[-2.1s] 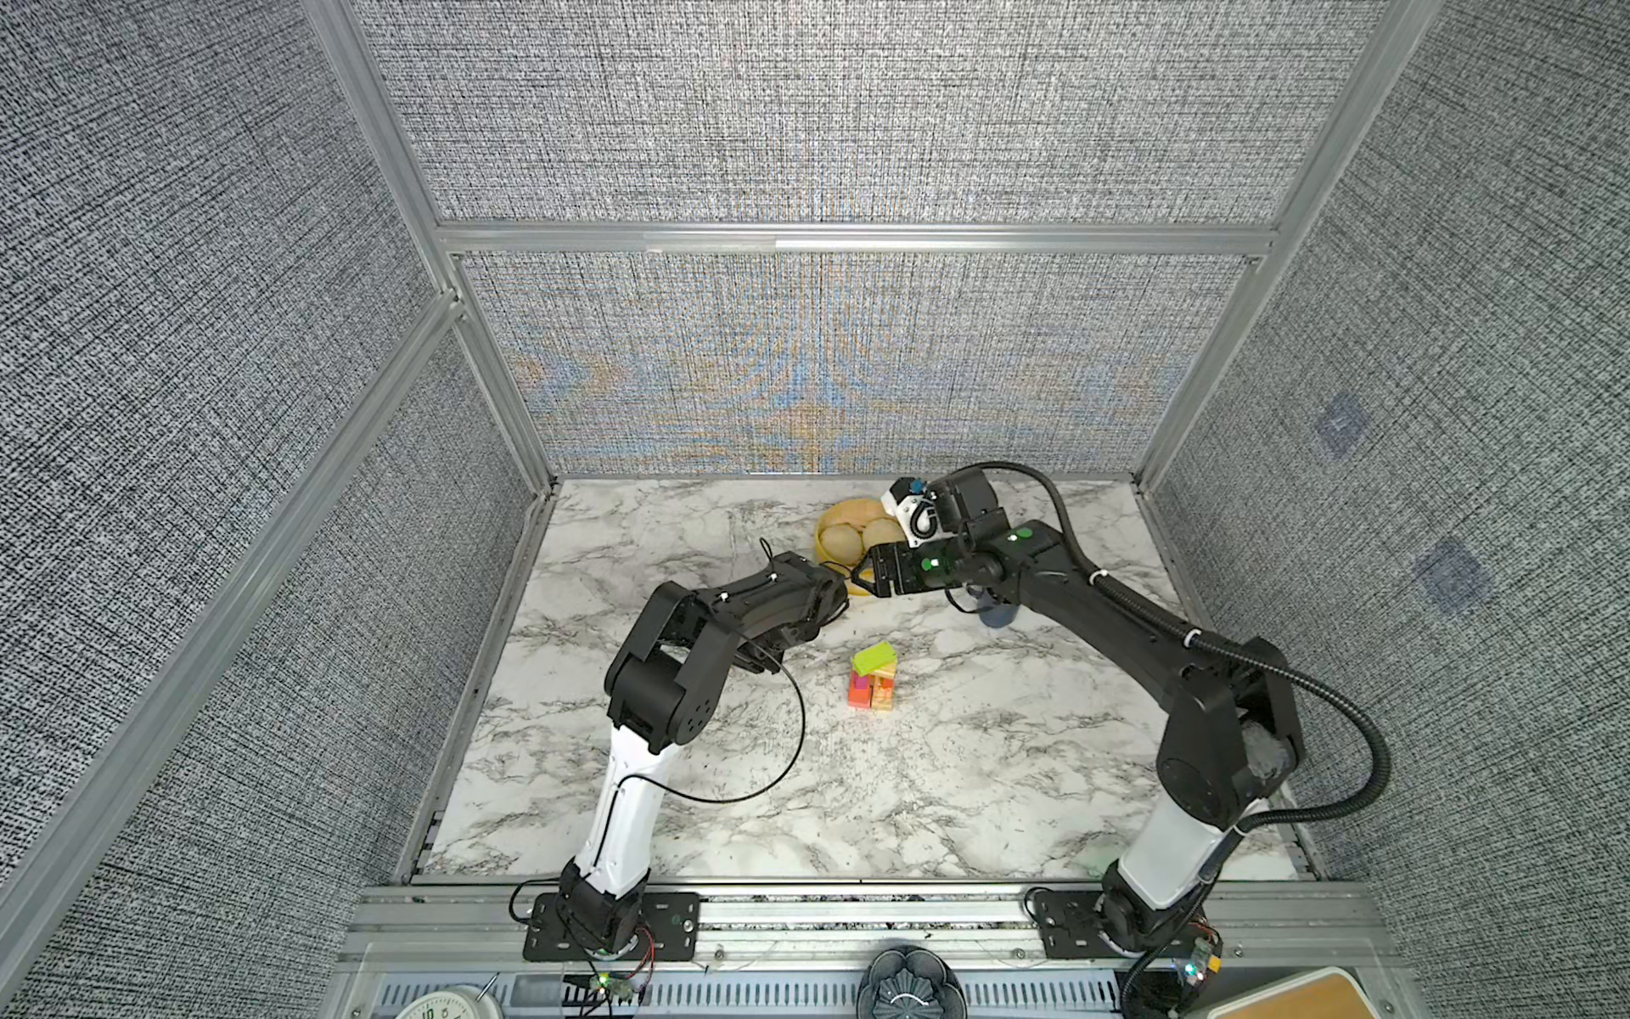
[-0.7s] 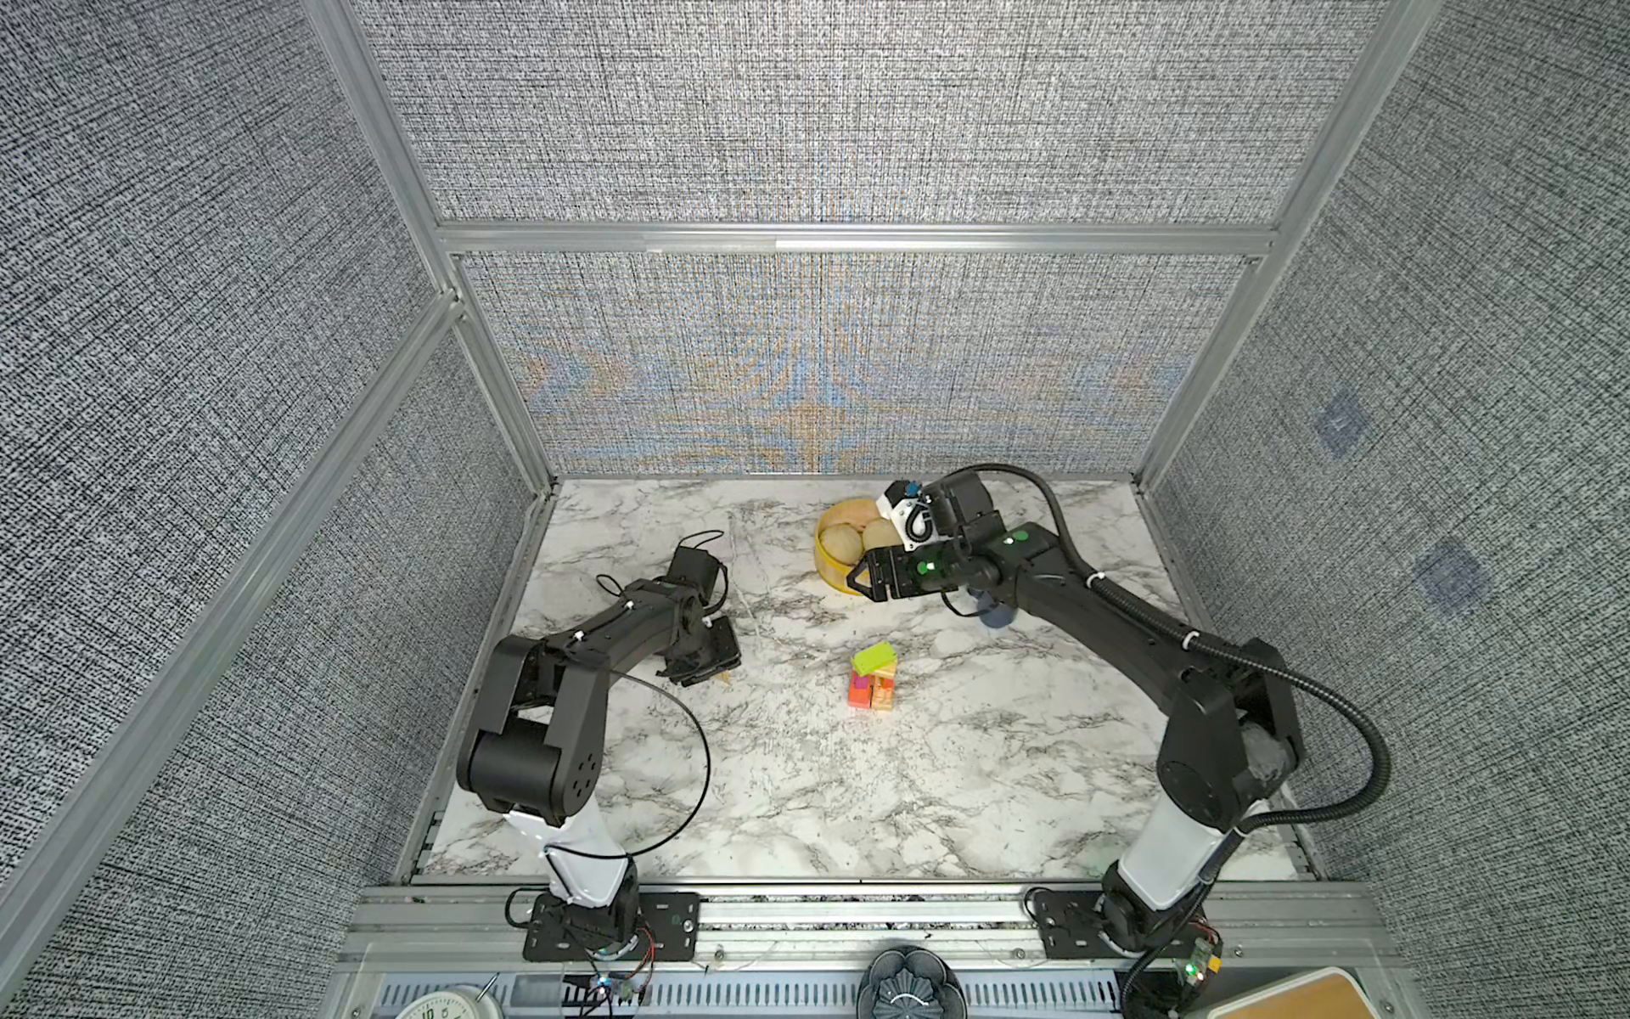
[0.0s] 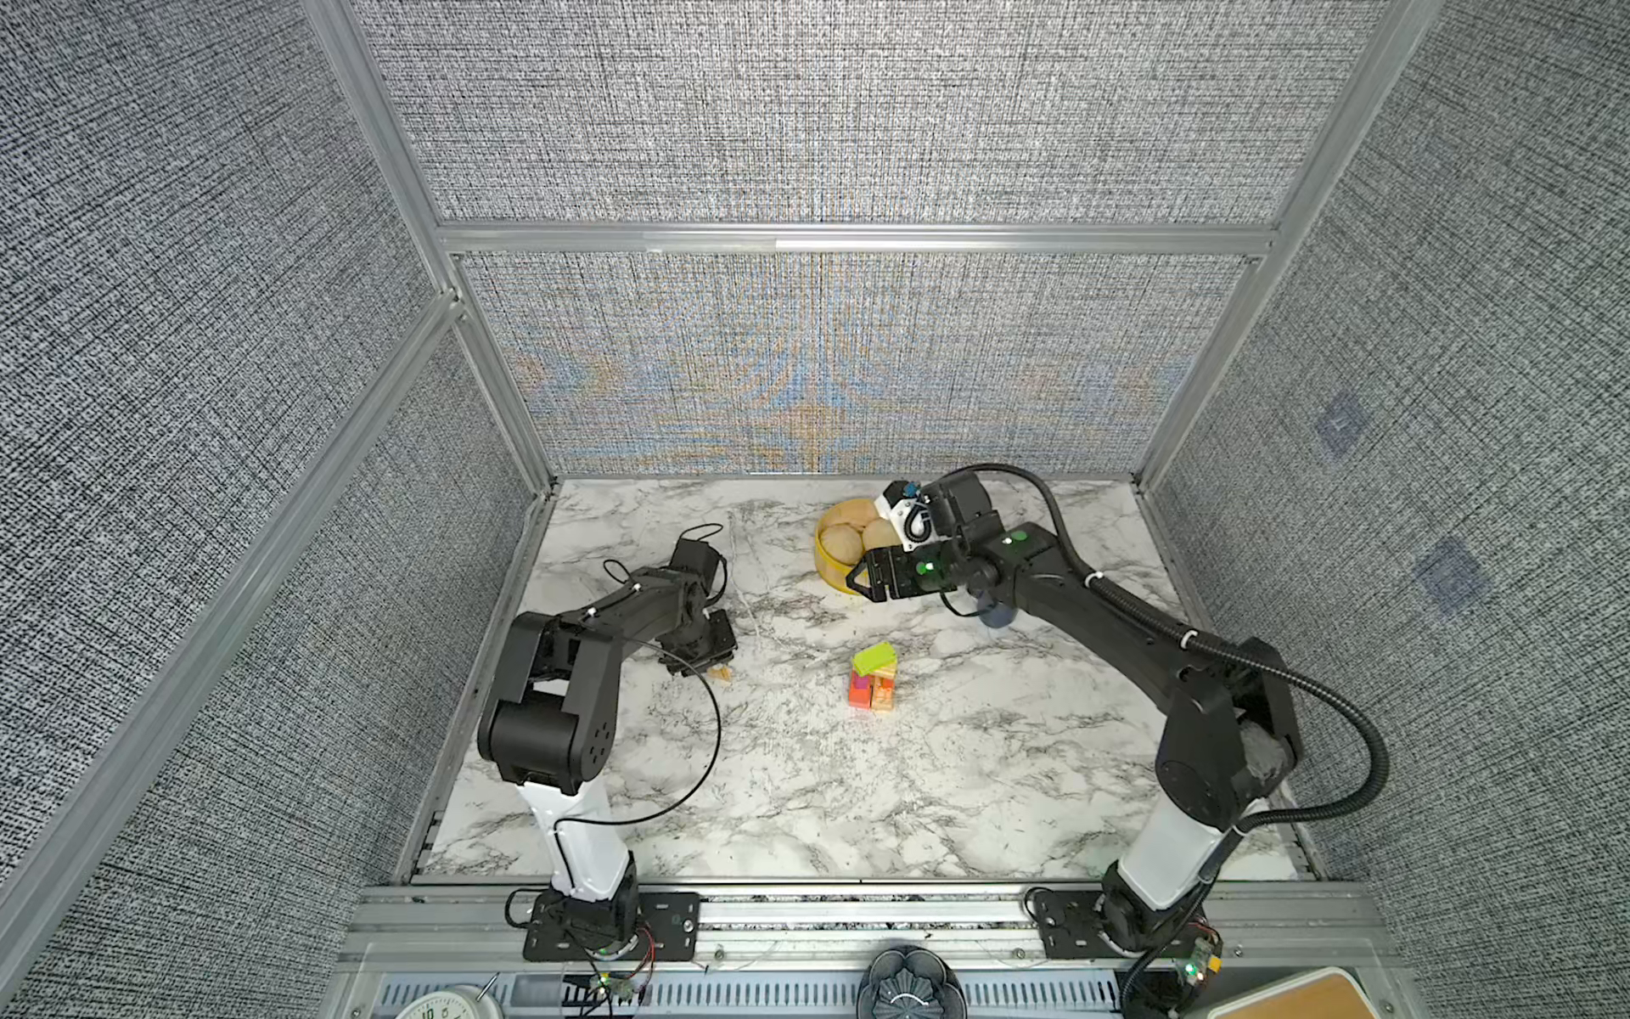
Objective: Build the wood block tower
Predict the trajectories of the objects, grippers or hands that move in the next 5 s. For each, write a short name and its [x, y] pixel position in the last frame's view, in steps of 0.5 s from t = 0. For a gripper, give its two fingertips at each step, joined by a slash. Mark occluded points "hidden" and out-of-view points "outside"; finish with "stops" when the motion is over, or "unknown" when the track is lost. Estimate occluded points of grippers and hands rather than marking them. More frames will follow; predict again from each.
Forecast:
natural wood triangle block: [723, 673] [723, 673] [723, 673] [723, 673] [726, 662] [742, 608] [756, 558] [759, 561] [759, 562] hidden hidden
robot's left gripper: [706, 669]/[727, 661] [704, 671]/[731, 664] [699, 678]/[733, 673] [705, 679]/[730, 675] [716, 675]/[734, 672] [740, 601]/[758, 599] [747, 559]/[766, 557] [750, 562]/[769, 560] stops
robot's right gripper: [848, 582]/[888, 576] [847, 583]/[887, 577] [846, 584]/[885, 578] [845, 584]/[885, 578] [846, 585]/[885, 579] [852, 595]/[884, 578] [821, 645]/[839, 605] [770, 625]/[765, 608] [756, 586]/[750, 571] [755, 566]/[750, 556] [758, 555]/[757, 554]

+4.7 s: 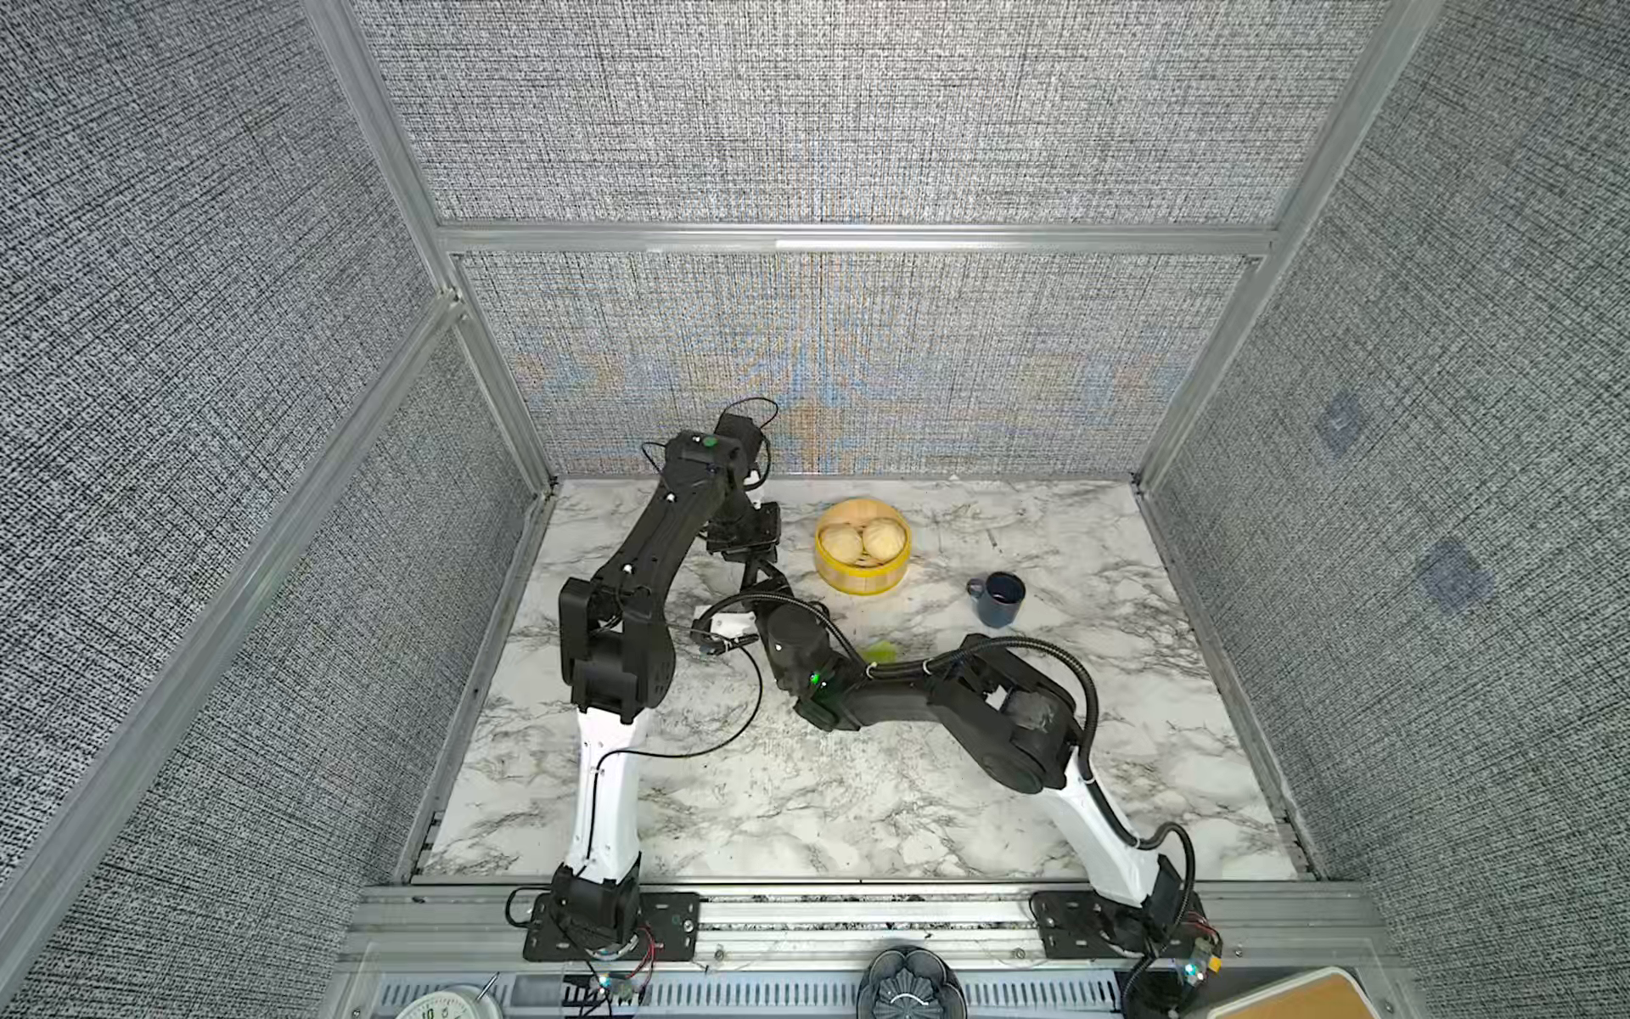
robot's left gripper: [758, 562]/[776, 559] [762, 563]/[780, 560] [757, 557]/[774, 554] [743, 542]/[761, 537] [771, 537]/[788, 537] [796, 518]/[811, 526] [823, 494]/[838, 503] [845, 499]/[858, 509] [854, 496]/[866, 507] stops
robot's right gripper: [756, 560]/[754, 553] [758, 556]/[758, 555] [755, 571]/[755, 570] [818, 525]/[818, 524] [918, 492]/[941, 483] [881, 479]/[903, 484] [861, 466]/[883, 477] [859, 473]/[877, 482] [860, 488]/[874, 496] stops

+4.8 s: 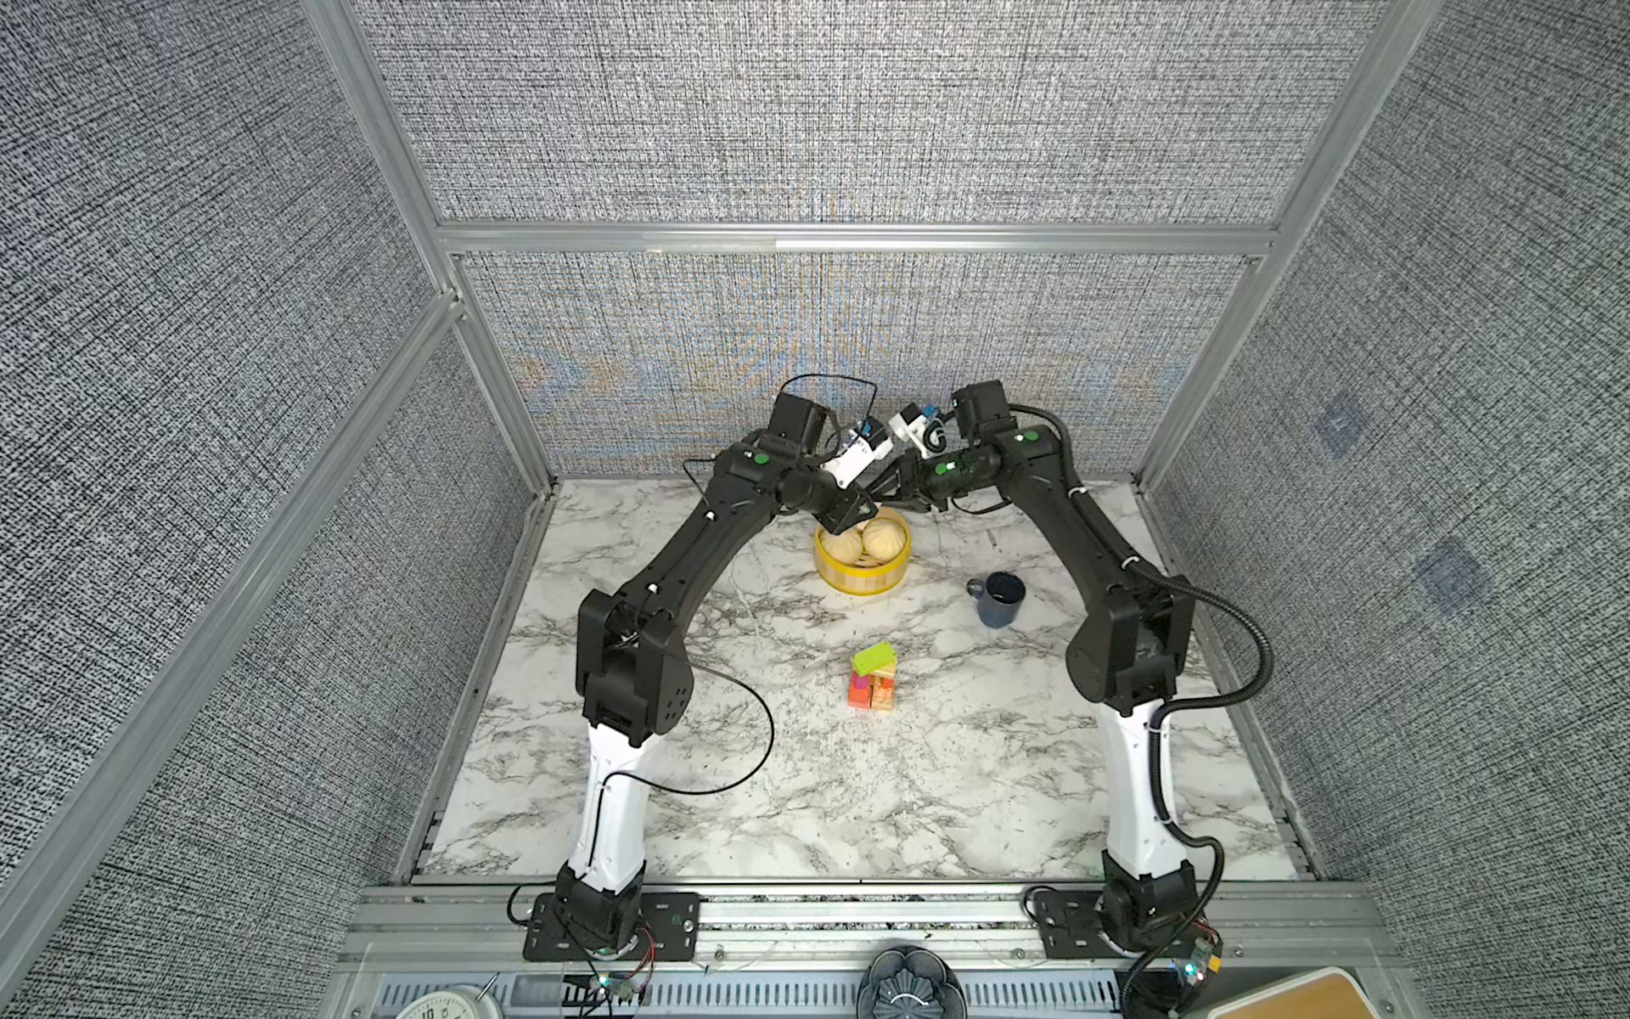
robot's left gripper: [864, 499]/[876, 511] [863, 497]/[875, 509] [862, 501]/[874, 513] [863, 503]/[874, 515] [862, 501]/[874, 514] [831, 478]/[861, 503] [848, 486]/[859, 491] [860, 489]/[864, 491] stops

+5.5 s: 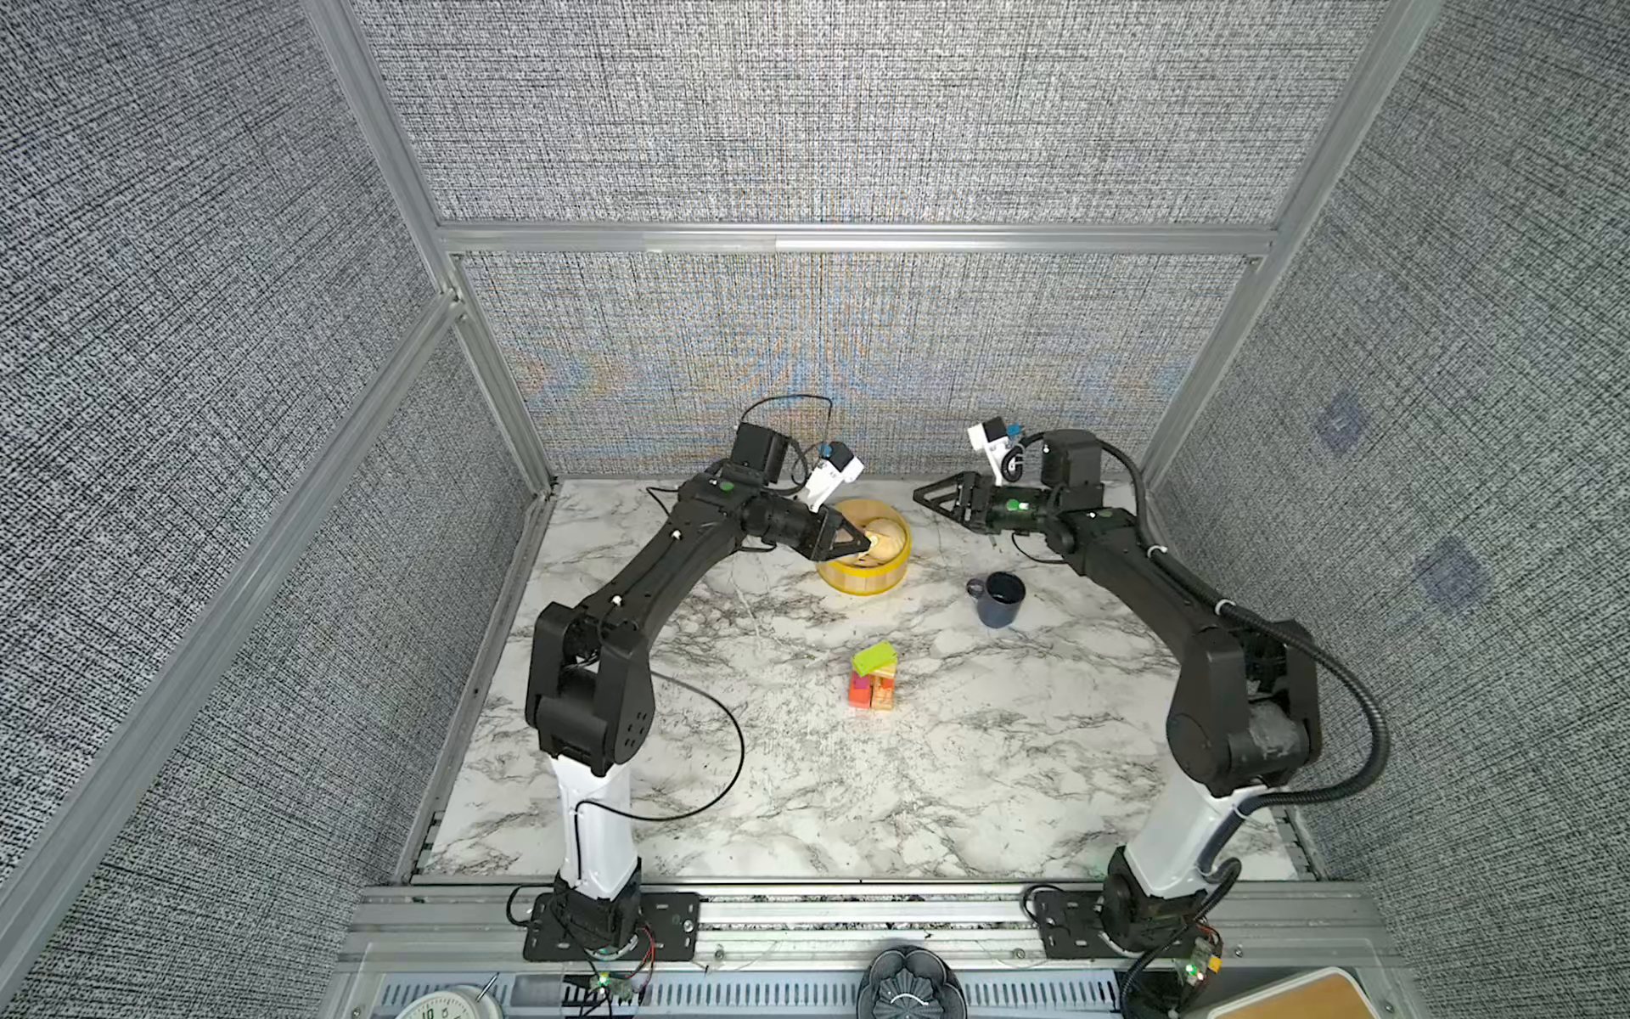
natural wood triangle block: [874, 543] [877, 603] [884, 635] [884, 650] stops
robot's left gripper: [862, 541]/[867, 544] [866, 608]/[872, 614] [871, 629]/[878, 636] [871, 645]/[878, 652] [872, 650]/[879, 657] [871, 653]/[877, 660] [867, 644]/[885, 664] [825, 587]/[879, 633] [645, 564]/[721, 572] [570, 617]/[637, 605] [567, 623]/[631, 606]
robot's right gripper: [915, 494]/[930, 503] [937, 553]/[962, 563] [939, 570]/[967, 576] [937, 572]/[965, 579] [934, 572]/[961, 579] [933, 580]/[960, 587] [934, 579]/[960, 585] [945, 563]/[976, 568] [1003, 596]/[1063, 606] [1027, 607]/[1092, 613] [1030, 610]/[1097, 610]

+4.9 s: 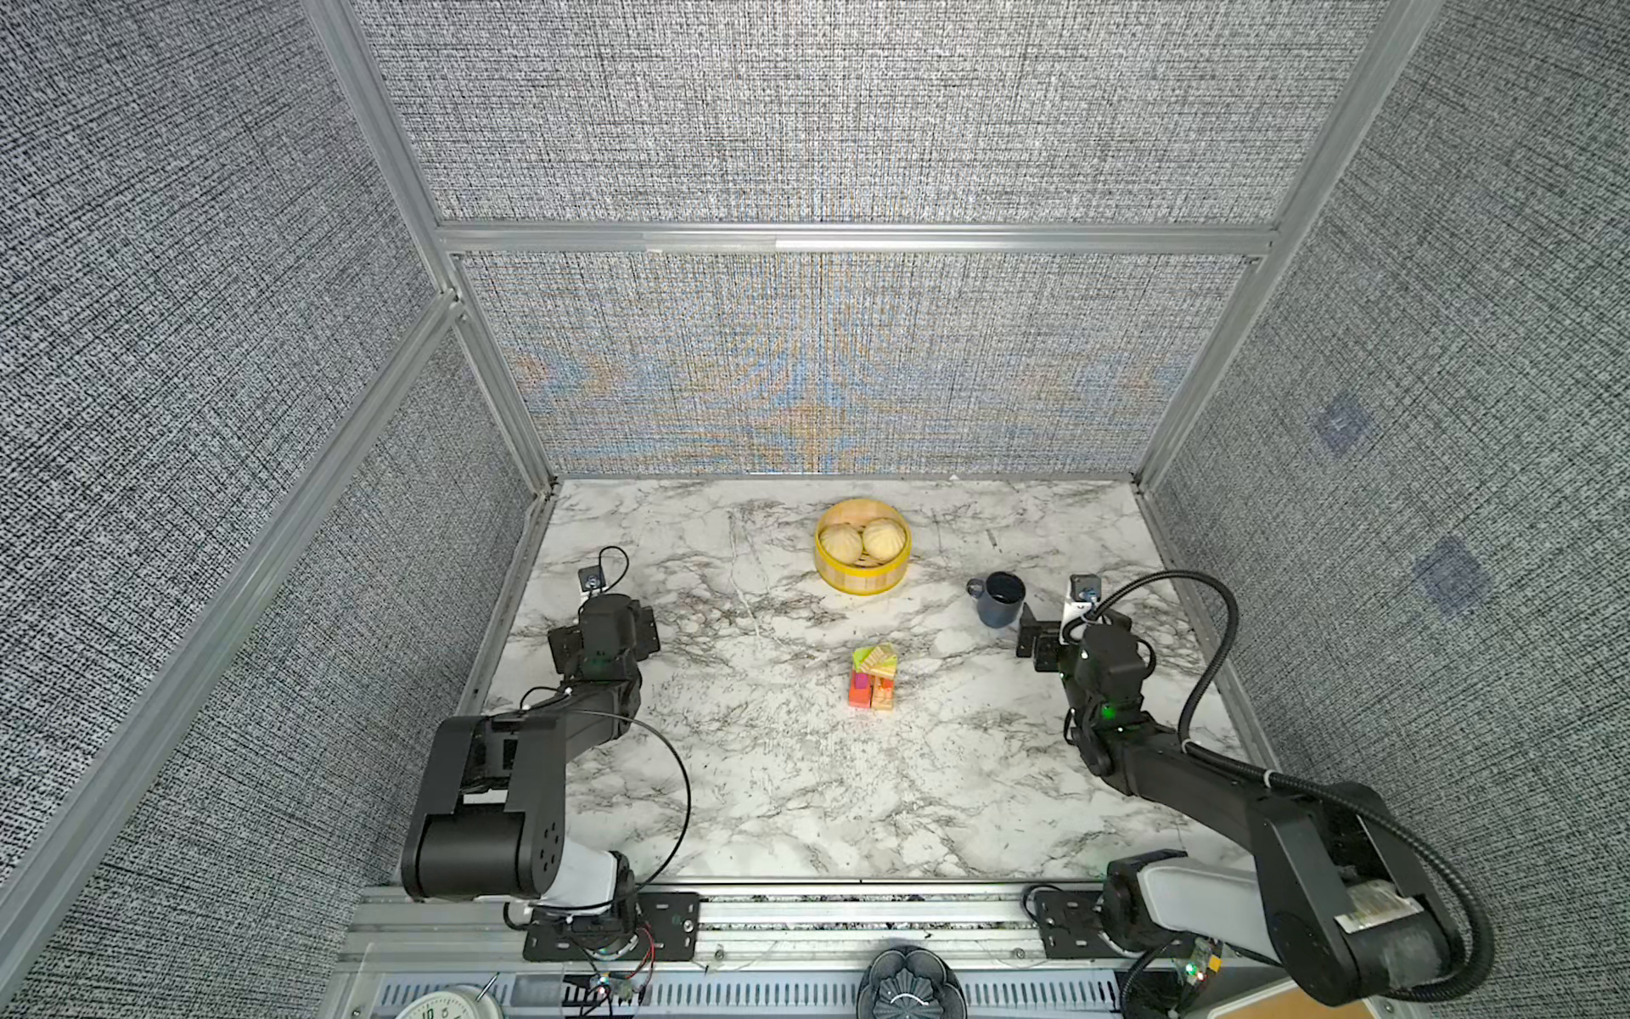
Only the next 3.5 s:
robot's left gripper: [567, 630]/[631, 614] [578, 627]/[641, 615] [584, 618]/[648, 607] [584, 621]/[648, 610] [584, 621]/[648, 610] [584, 621]/[648, 610] [584, 622]/[648, 611] [589, 606]/[654, 599]
robot's right gripper: [1027, 607]/[1093, 607] [1041, 638]/[1108, 642] [1030, 617]/[1095, 620] [1026, 614]/[1090, 616] [1027, 614]/[1090, 616] [1025, 616]/[1088, 617] [1025, 616]/[1088, 618] [1032, 601]/[1096, 605]

